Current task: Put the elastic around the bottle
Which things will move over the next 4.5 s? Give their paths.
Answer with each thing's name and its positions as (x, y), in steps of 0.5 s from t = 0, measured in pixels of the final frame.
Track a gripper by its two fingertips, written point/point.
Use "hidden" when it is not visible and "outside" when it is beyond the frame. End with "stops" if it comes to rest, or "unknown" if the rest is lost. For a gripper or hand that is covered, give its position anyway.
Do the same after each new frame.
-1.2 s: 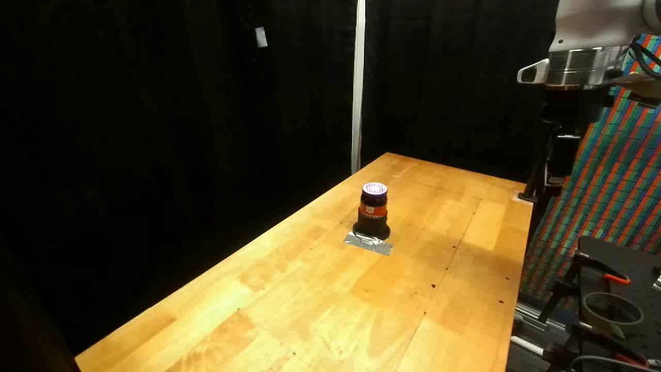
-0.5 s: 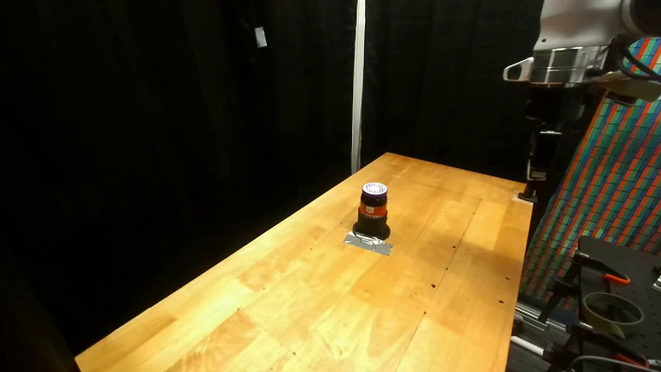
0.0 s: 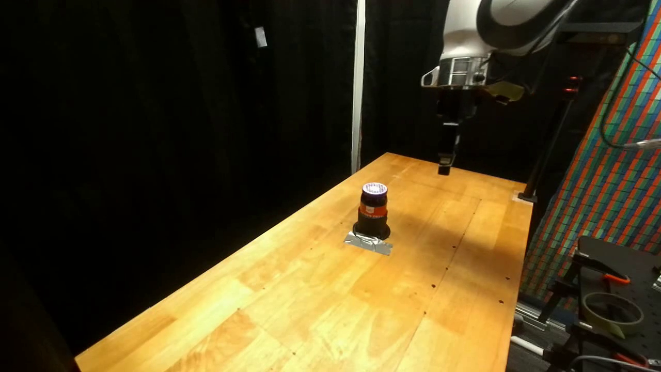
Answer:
thin elastic band: (442, 165) (395, 178) (368, 187) (371, 192) (374, 197) (379, 201) (381, 202) (383, 203) (389, 197) (395, 189)
robot gripper: (443, 175)/(444, 172) (394, 184)/(396, 181) (368, 193)/(370, 190) (376, 200)/(377, 196) (384, 207)/(385, 203) (391, 211)/(391, 207) (394, 214)/(394, 211) (400, 215)/(400, 211) (412, 200)/(412, 196) (428, 178)/(427, 175)

